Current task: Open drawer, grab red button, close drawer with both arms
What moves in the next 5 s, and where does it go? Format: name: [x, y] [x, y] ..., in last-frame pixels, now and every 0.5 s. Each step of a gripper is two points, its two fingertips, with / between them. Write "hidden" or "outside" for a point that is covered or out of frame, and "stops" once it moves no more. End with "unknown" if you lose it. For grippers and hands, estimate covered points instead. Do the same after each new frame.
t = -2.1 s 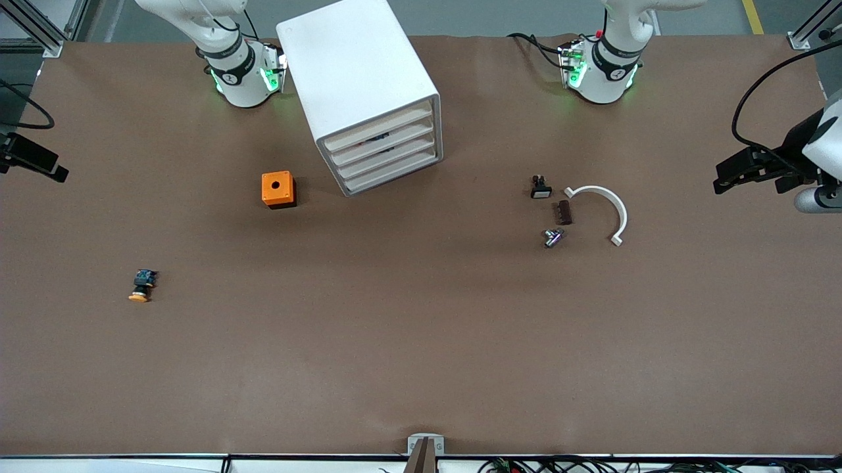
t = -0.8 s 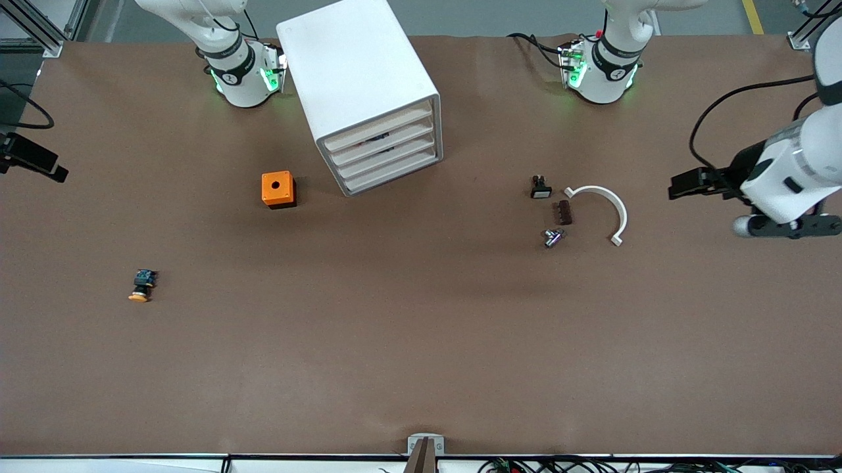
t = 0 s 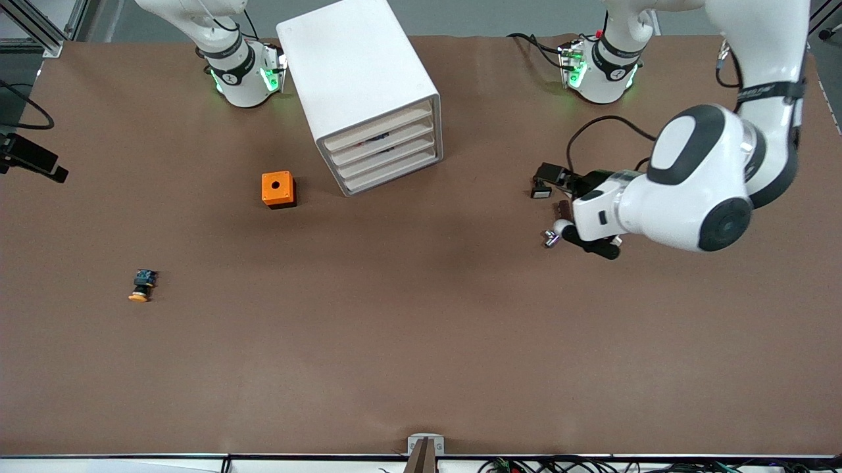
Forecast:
white drawer: [363, 97] [363, 97] [363, 97] [363, 97] [363, 97] [363, 97] [363, 97] [366, 106] [378, 132] [392, 154] [391, 163]
red push button: [371, 133] [371, 133] [371, 133] [371, 133] [371, 133] [371, 133] [371, 133] [373, 139] [385, 158] [401, 180] [396, 189]
robot's left gripper: [537, 173]/[571, 190] [479, 172]/[505, 189] [433, 158]/[454, 177] [416, 148]/[429, 169] [394, 137]/[402, 153] [386, 135]/[392, 147] [388, 139]/[390, 143] [389, 142]/[391, 145] [403, 164]/[404, 167] [419, 187]/[421, 190] [430, 192]/[433, 199]
robot's right gripper: [9, 169]/[63, 178] [9, 170]/[63, 178] [45, 175]/[98, 184] [128, 173]/[173, 193] [197, 166]/[234, 196] [213, 173]/[248, 204] [213, 173]/[249, 204] [216, 173]/[251, 204] [244, 165]/[277, 197] [321, 141]/[349, 175] [382, 151]/[402, 186]

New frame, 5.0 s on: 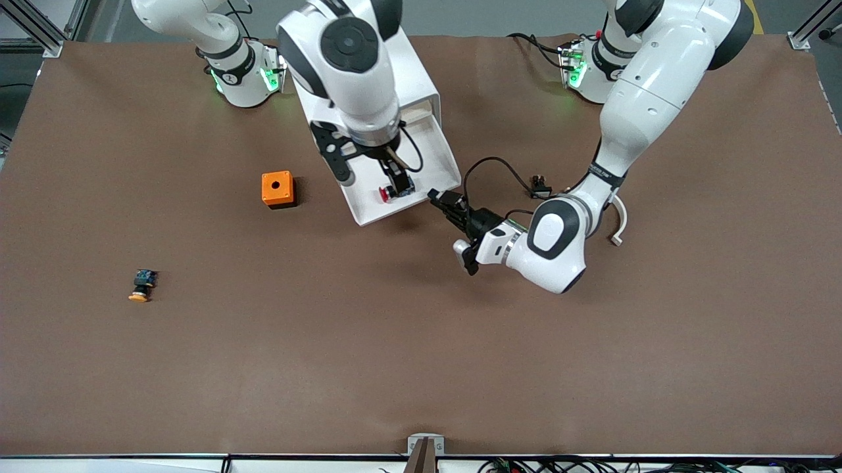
white drawer: [391, 163] [391, 163] [391, 163] [391, 163] [391, 163] [391, 163] [391, 163] [391, 163] [384, 148] [376, 129] [366, 104]
red push button: [396, 189] [394, 191] [393, 192] [393, 192] [394, 193] [393, 187] [320, 188] [182, 225] [159, 249] [169, 269] [181, 281]
robot's left gripper: [428, 193]/[430, 198] [459, 205]/[471, 224] [499, 229]/[516, 249] [522, 245]/[547, 261] [522, 253]/[556, 267] [504, 254]/[541, 258] [472, 241]/[509, 239] [423, 226]/[459, 219] [395, 210]/[430, 198] [373, 190]/[406, 176] [352, 169]/[384, 154]
robot's right gripper: [377, 150]/[397, 185] [389, 164]/[407, 197] [387, 169]/[404, 201] [387, 172]/[404, 204] [392, 181]/[401, 199] [396, 180]/[405, 195] [322, 172]/[333, 190] [164, 217]/[182, 227] [156, 255]/[175, 259] [162, 274]/[179, 276] [172, 279]/[188, 281]

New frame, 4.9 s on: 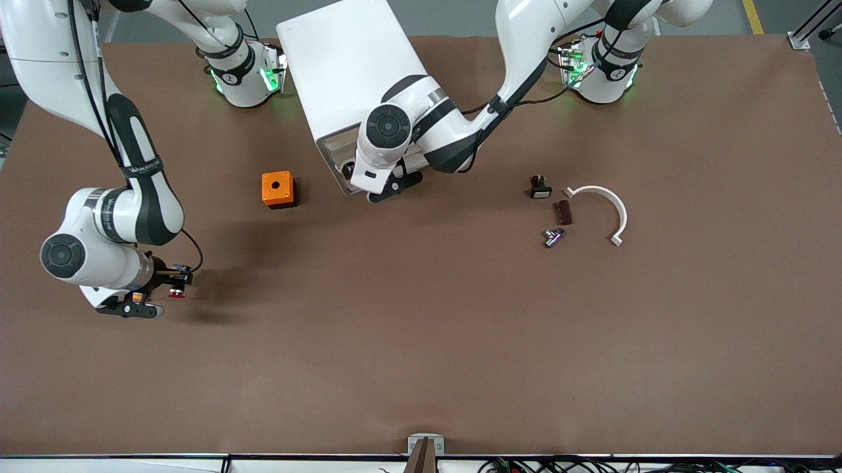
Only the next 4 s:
robot's left gripper: [355, 172]/[387, 158] [347, 163]/[379, 147] [352, 173]/[385, 159] [397, 217]/[434, 210] [489, 253]/[531, 257] [585, 251]/[632, 263] [686, 235]/[743, 244] [720, 208]/[778, 207] [709, 199]/[765, 196]
robot's right gripper: [169, 279]/[185, 281] [178, 280]/[194, 282] [182, 280]/[198, 282] [165, 280]/[199, 284] [134, 255]/[171, 261] [86, 213]/[129, 219] [37, 193]/[86, 200] [13, 184]/[66, 191] [15, 186]/[67, 193]

